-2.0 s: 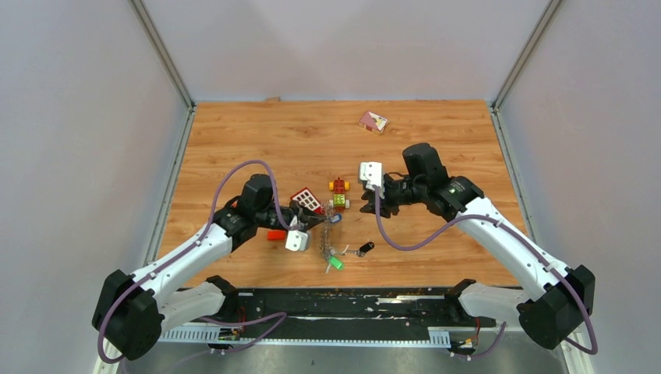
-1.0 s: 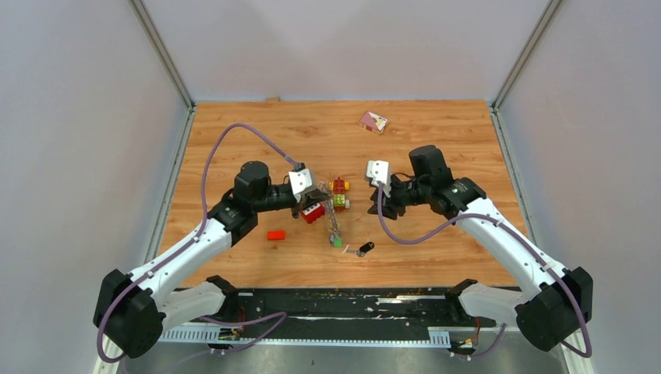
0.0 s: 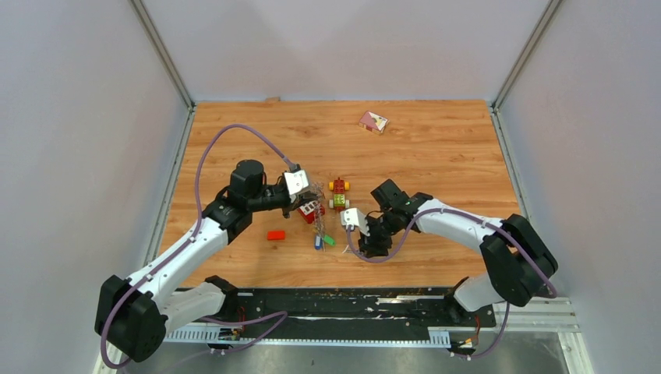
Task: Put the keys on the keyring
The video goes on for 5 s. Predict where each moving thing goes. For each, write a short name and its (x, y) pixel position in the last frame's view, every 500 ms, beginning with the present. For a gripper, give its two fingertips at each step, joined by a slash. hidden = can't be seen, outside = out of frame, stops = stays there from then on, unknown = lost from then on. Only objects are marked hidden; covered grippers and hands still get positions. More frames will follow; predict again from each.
robot's right gripper: (365, 256)/(364, 244) (362, 257)/(360, 247) (366, 245)/(366, 242) (363, 243)/(362, 237) (359, 249)/(358, 241) (358, 247)/(358, 243) (364, 238)/(363, 237) (360, 242)/(359, 234) (353, 248)/(350, 240) stops

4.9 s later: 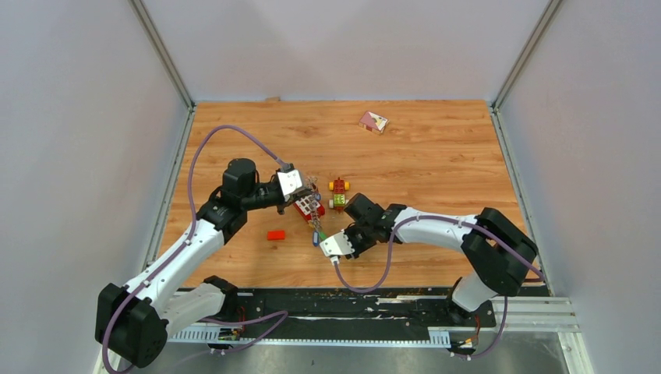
metal keyring with green and blue tagged keys: (317, 216) (317, 216) (317, 216) (319, 216) (325, 215) (329, 219) (334, 223) stops
black-headed key: hidden hidden hidden (356, 233) (350, 215) (348, 211) (346, 207) stops
robot's left gripper: (311, 191)/(311, 191) (311, 191)/(311, 191) (311, 191)/(311, 191) (314, 195)/(314, 195) (325, 195)/(325, 195) (334, 206)/(334, 206) stops
robot's right gripper: (354, 246)/(351, 240) (352, 243)/(350, 240) (352, 241)/(352, 241) (353, 228)/(353, 227) (349, 216)/(349, 215) (345, 211)/(345, 210) (344, 206)/(344, 205) (343, 200)/(343, 200) stops

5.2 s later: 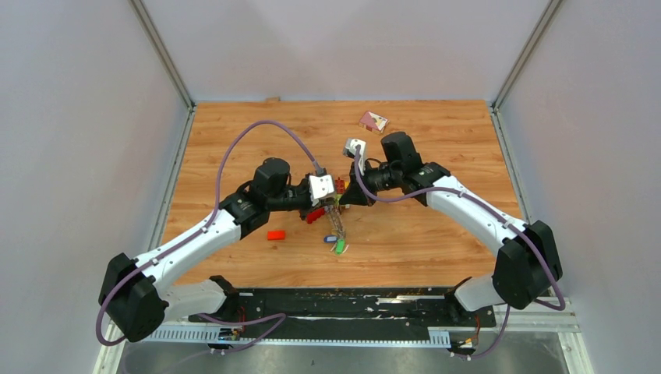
robot's left gripper: (335, 202)/(335, 202) (336, 205)/(336, 205) (336, 207)/(336, 207) (336, 211)/(336, 211) (336, 213)/(336, 213) (335, 216)/(335, 216) (337, 214)/(337, 214) (338, 214)/(338, 214) (339, 204)/(339, 204) stops

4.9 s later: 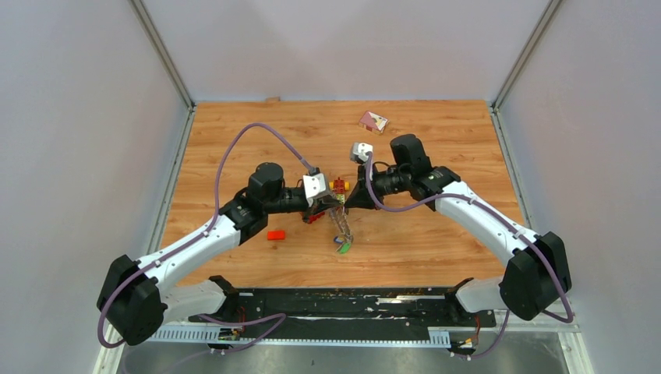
metal keyring with green and blue tagged keys: (341, 225) (340, 229) (339, 231) (339, 233) (339, 236) (339, 237) (338, 241) (337, 238) (341, 230) (342, 231) (340, 235)
black-headed key: (346, 206) (345, 209) (344, 211) (344, 211) (344, 213) (343, 214) (343, 214) (350, 209) (355, 210) (364, 201) (367, 203)
robot's left gripper: (341, 204)/(341, 204) (340, 208)/(340, 208) (339, 211)/(339, 211) (337, 214)/(337, 214) (336, 216)/(336, 216) (336, 217)/(336, 217) (340, 218)/(340, 218) (340, 216)/(340, 216) (345, 206)/(345, 206) (345, 208)/(345, 208) (331, 218)/(331, 218)
robot's right gripper: (345, 204)/(345, 204) (344, 207)/(344, 206) (343, 209)/(344, 209) (343, 209)/(343, 209) (343, 211)/(343, 211) (341, 214)/(341, 214) (340, 215)/(340, 214) (349, 206)/(349, 205) (356, 207)/(356, 207) (364, 198)/(364, 197) (368, 198)/(368, 197)

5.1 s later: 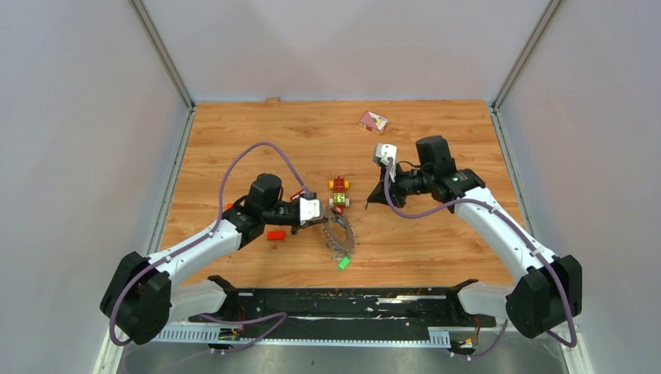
black-headed key: (368, 204) (382, 214) (391, 220) stops
robot's left gripper: (327, 221)/(327, 221) (327, 218)/(327, 218) (333, 210)/(333, 210) (334, 213)/(334, 213) (335, 212)/(335, 212) (340, 209)/(340, 209) (340, 209)/(340, 209) (340, 208)/(340, 208) (341, 210)/(341, 210) (342, 213)/(342, 213) (341, 215)/(341, 216)
robot's right gripper: (368, 199)/(368, 198) (372, 205)/(372, 205) (397, 220)/(397, 219) (390, 226)/(391, 225) (382, 221)/(385, 212) (353, 207)/(353, 195) (342, 213)/(342, 206) (342, 210)/(342, 210) (343, 213)/(343, 213) stops

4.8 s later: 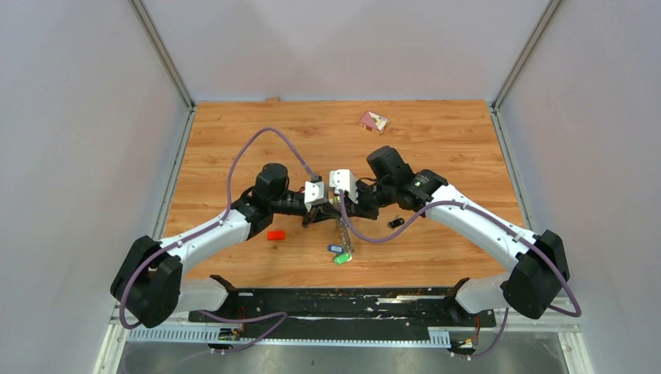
robot's right gripper: (345, 215)/(345, 214) (345, 216)/(345, 215) (345, 216)/(345, 216) (344, 216)/(344, 215) (343, 215)/(343, 214) (347, 218)/(347, 213) (349, 221)/(348, 212) (347, 221)/(347, 216) (346, 221)/(346, 218) (348, 221)/(348, 220) (359, 223)/(359, 222)

